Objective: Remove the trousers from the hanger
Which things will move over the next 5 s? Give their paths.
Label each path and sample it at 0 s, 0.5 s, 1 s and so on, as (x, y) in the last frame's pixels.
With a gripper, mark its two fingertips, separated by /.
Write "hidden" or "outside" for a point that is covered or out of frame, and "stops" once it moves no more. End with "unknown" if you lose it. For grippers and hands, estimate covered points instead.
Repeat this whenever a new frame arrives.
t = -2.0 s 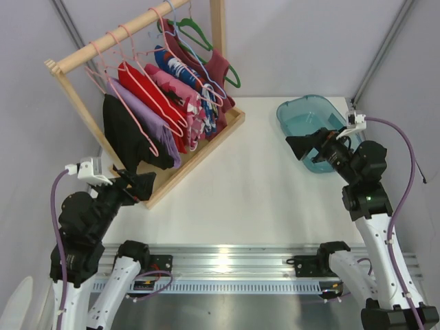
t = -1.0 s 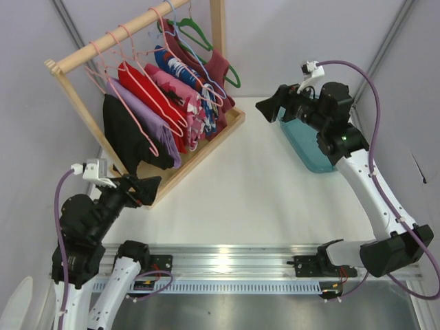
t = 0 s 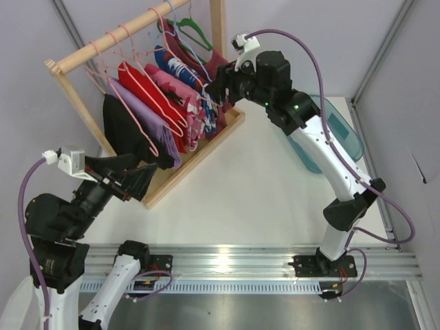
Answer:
pink camouflage trousers: (180, 105) (180, 105) (180, 104) (177, 102) (178, 103) (175, 100) (173, 99) (173, 98) (174, 94) (170, 83) (172, 84)
pink wire hanger: (176, 67) (176, 67) (176, 67) (175, 67) (175, 67) (173, 66) (171, 65) (170, 64) (170, 61) (173, 52) (177, 48)
robot's right gripper: (205, 89)/(219, 83) (203, 97)/(210, 93) (194, 99)/(205, 92) (194, 95)/(199, 92) (190, 93)/(197, 89) (187, 91)/(189, 90) (188, 88)/(189, 88) (184, 87)/(184, 87) (186, 83)/(186, 82) (188, 72)/(188, 71) (192, 71)/(192, 70)

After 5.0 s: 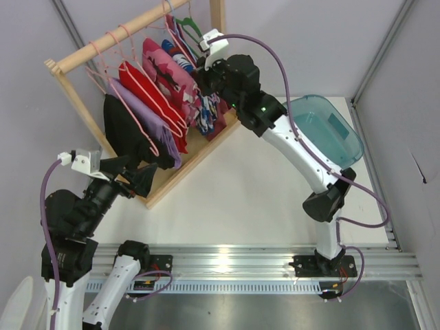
pink camouflage trousers: (172, 84) (185, 93) (224, 116) (239, 147) (243, 149) (244, 145) (251, 139) (251, 147) (241, 147) (236, 147) (237, 149)
pink wire hanger: (177, 48) (194, 48) (237, 85) (254, 116) (262, 119) (263, 117) (267, 113) (264, 120) (248, 123) (240, 124) (239, 123)
robot's left gripper: (130, 155)/(156, 162) (136, 150)/(160, 159) (159, 121)/(177, 135) (237, 114)/(258, 128) (259, 104)/(281, 103) (271, 98)/(286, 94) (277, 96)/(279, 95) (273, 111)/(273, 111) (258, 111)/(258, 111) (252, 106)/(252, 106) (251, 106)/(251, 106)
robot's right gripper: (192, 71)/(192, 71) (217, 83)/(217, 83) (258, 114)/(258, 114) (272, 143)/(272, 143) (277, 144)/(277, 144) (274, 141)/(274, 141) (273, 136)/(274, 136) (289, 114)/(315, 109) (271, 155)/(298, 142) (238, 168)/(261, 149) (232, 169)/(256, 152)

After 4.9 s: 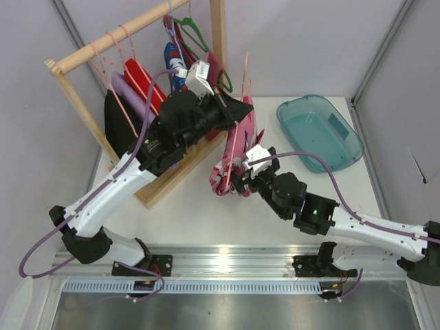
pink camouflage trousers: (236, 149) (241, 146) (234, 147) (234, 144) (243, 140) (237, 154) (239, 156) (236, 154) (230, 151) (225, 151) (223, 149)
pink wire hanger: (239, 124) (239, 122) (235, 123) (229, 123) (229, 121) (224, 127) (223, 127) (221, 127) (219, 128) stops
robot's left gripper: (251, 106)/(251, 106) (251, 105)/(251, 105) (248, 105)/(248, 105) (239, 105)/(239, 105) (233, 104)/(233, 104) (227, 107)/(227, 107) (227, 108)/(227, 108) (230, 108)/(230, 108) stops
robot's right gripper: (231, 170)/(254, 153) (239, 161)/(264, 147) (223, 172)/(246, 154) (236, 149)/(240, 147) (251, 144)/(255, 142) (249, 141)/(253, 139) (249, 141)/(253, 138) (245, 145)/(252, 140) (238, 152)/(255, 138) (226, 156)/(247, 138) (220, 156)/(239, 142)

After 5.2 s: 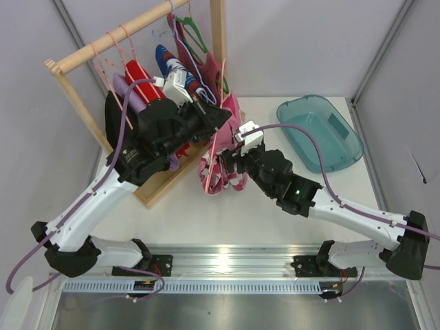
pink camouflage trousers: (223, 147) (229, 145) (225, 144) (223, 142) (229, 141) (238, 139) (246, 130) (278, 114) (311, 97) (329, 106) (343, 115)
pink wire hanger: (217, 128) (218, 128) (216, 127) (216, 126) (219, 126) (227, 125) (230, 122) (227, 135) (221, 150) (222, 157) (224, 161)
robot's left gripper: (230, 112)/(230, 112) (228, 111)/(228, 111) (230, 113)/(230, 113) (230, 112)/(230, 112) (228, 109)/(228, 109) (226, 112)/(226, 112) (227, 114)/(227, 114) (227, 124)/(227, 124) (220, 140)/(220, 140) (223, 149)/(223, 149) (226, 153)/(226, 153)
robot's right gripper: (221, 151)/(241, 139) (229, 145)/(242, 137) (224, 144)/(243, 131) (217, 142)/(235, 131) (233, 133)/(234, 132) (247, 124)/(249, 123) (251, 101)/(253, 100) (268, 85)/(271, 84) (329, 62)/(332, 62) (354, 78)/(357, 78) (369, 88)/(372, 87)

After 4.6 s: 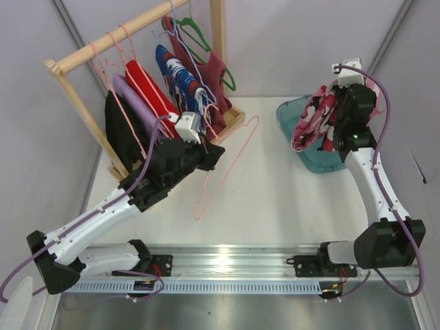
pink camouflage trousers: (331, 114) (347, 115) (329, 127) (322, 129) (318, 129) stops
pink wire hanger: (222, 157) (225, 163) (223, 165) (221, 165) (220, 165) (223, 167) (223, 167) (221, 159) (223, 147) (234, 154) (233, 159)
robot's left gripper: (223, 149)/(223, 149) (226, 154)/(226, 154) (224, 157)/(224, 157) (221, 155)/(221, 155) (221, 157)/(221, 157) (224, 158)/(224, 158) (224, 158)/(224, 158) (222, 150)/(222, 150) (222, 136)/(222, 136) (229, 145)/(229, 145) (222, 150)/(222, 150)
robot's right gripper: (359, 85)/(361, 85) (369, 88)/(372, 87) (340, 110)/(341, 109) (301, 113)/(321, 103) (340, 77)/(360, 81) (308, 118)/(315, 120) (302, 130)/(309, 132) (312, 89)/(336, 94) (248, 156)/(270, 150) (208, 191)/(233, 178) (218, 185)/(240, 175)

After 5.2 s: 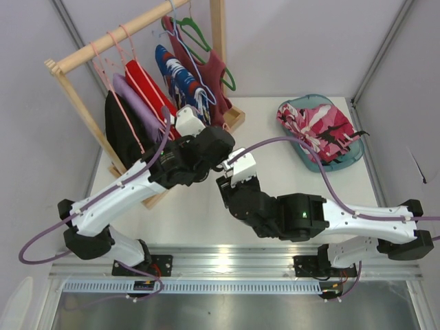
pink wire hanger: (232, 161) (240, 157) (264, 158) (245, 173) (243, 175) (241, 173) (241, 178) (240, 177) (240, 176) (245, 175) (263, 167)
robot's left gripper: (222, 148)/(222, 148) (220, 155)/(238, 145) (207, 145)/(230, 139) (222, 148)/(243, 166) (225, 137)/(242, 146) (235, 135)/(235, 135) (236, 138)/(236, 138) (236, 135)/(236, 135) (235, 135)/(235, 135) (228, 135)/(247, 140) (181, 123)/(207, 128)
robot's right gripper: (222, 181)/(236, 174) (227, 181)/(238, 175) (257, 179)/(266, 174) (245, 193)/(251, 186) (245, 196)/(250, 189) (247, 194)/(253, 187) (240, 182)/(259, 171) (236, 188)/(254, 175) (247, 180)/(247, 179) (250, 181)/(250, 181) (270, 173)/(270, 173)

